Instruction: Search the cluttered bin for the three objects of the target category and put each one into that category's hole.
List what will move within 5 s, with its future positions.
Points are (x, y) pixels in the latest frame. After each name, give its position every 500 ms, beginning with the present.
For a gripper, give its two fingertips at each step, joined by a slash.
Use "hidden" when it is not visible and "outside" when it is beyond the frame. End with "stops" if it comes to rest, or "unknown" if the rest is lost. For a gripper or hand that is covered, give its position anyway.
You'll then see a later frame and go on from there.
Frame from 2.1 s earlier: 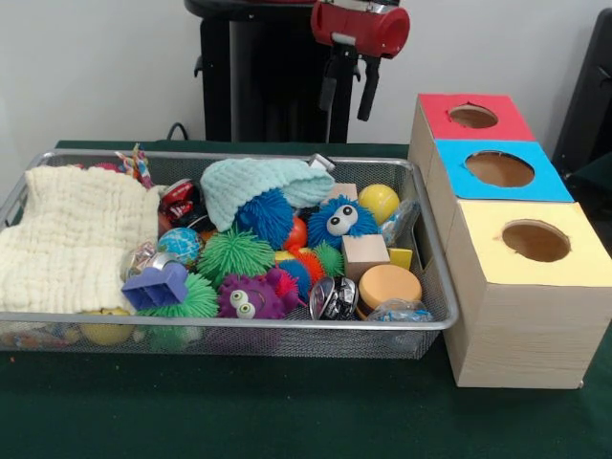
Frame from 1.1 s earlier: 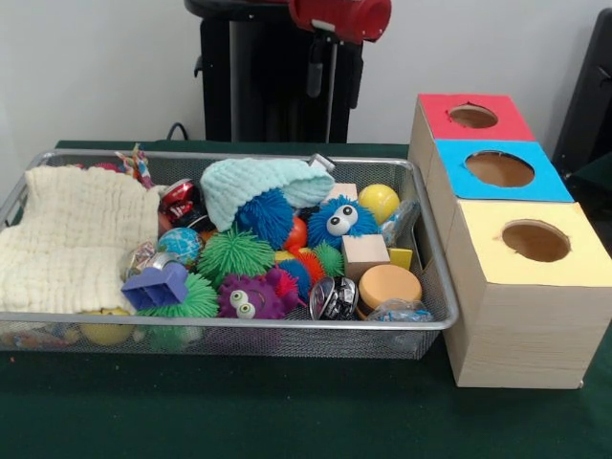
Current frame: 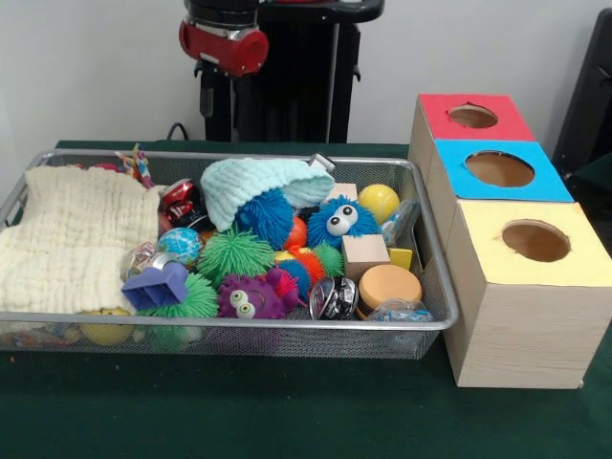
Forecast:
gripper: (224, 126)/(201, 116) (252, 125)/(226, 116) (366, 109)/(336, 101) (403, 107)/(372, 99) (315, 146)/(289, 135) (222, 187)/(201, 173) (170, 215)/(148, 198) (121, 221)/(99, 205) (42, 227)/(25, 211) (45, 254)/(27, 239) (117, 282)/(92, 269)

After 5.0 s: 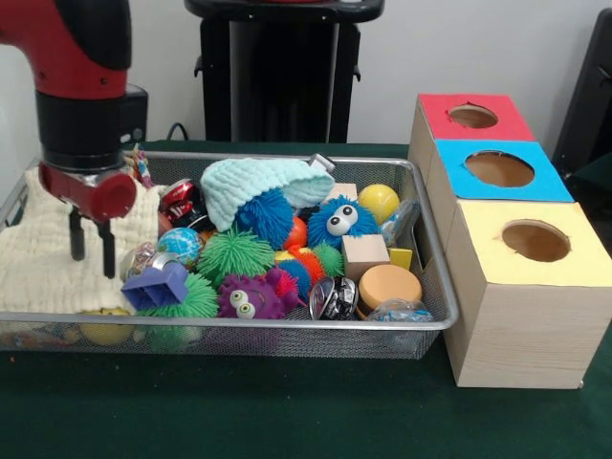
purple plastic block: (155, 287) (169, 287) (163, 287) stops
gripper: (99, 274)/(75, 260) (142, 306)/(115, 296) (130, 309)/(104, 299) (123, 298)/(98, 289) (99, 262)/(77, 251) (84, 248)/(84, 248) (87, 248)/(87, 248) (99, 248)/(99, 248) (112, 247)/(112, 247) (118, 255)/(118, 255) (117, 258)/(117, 258)

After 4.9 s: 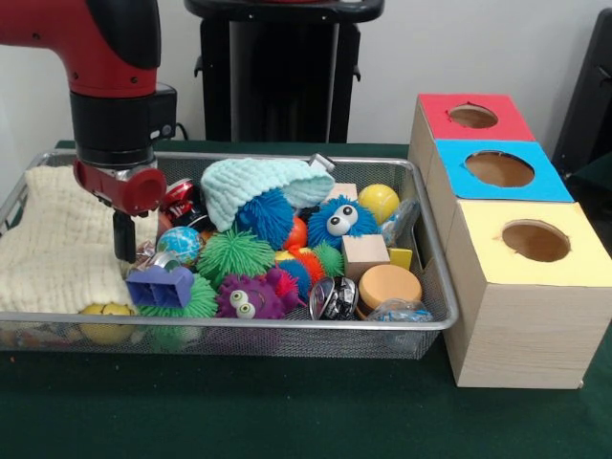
cream cloth: (76, 240) (76, 240) (76, 240) (76, 240) (75, 242) (72, 249) (72, 252) (73, 252) (74, 251) (81, 247) (108, 225)
crushed silver can: (151, 261) (151, 261) (151, 261) (151, 261) (152, 262) (151, 263) (153, 264) (154, 264) (158, 263) (168, 260) (175, 254)
gripper: (117, 258)/(117, 258) (113, 258)/(94, 245) (106, 254)/(88, 240) (110, 260)/(91, 246) (104, 290)/(85, 276) (102, 309)/(84, 294) (96, 307)/(94, 305) (97, 306)/(94, 304) (99, 300)/(97, 298) (114, 268)/(111, 266) (138, 182)/(136, 180)

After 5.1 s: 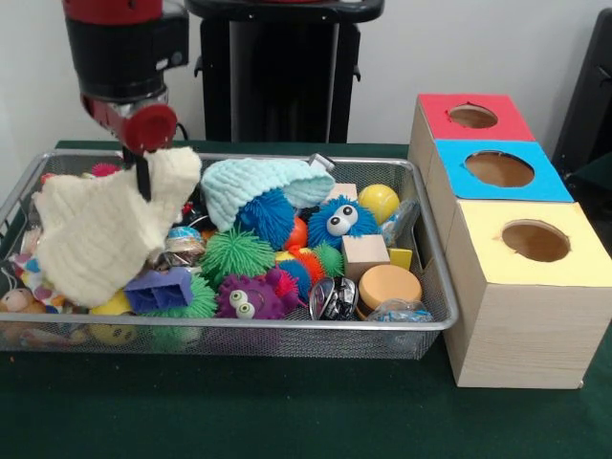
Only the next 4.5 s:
cream cloth: (111, 223) (189, 166) (251, 102) (293, 43) (295, 33) (286, 59) (272, 84) (265, 95) (259, 95) (256, 91)
gripper: (140, 179)/(137, 177) (198, 116)/(195, 114) (270, 35)/(266, 33) outside outside outside (268, 33)/(264, 31) (263, 36)/(259, 34) (257, 33)/(253, 30) (264, 26)/(259, 24)

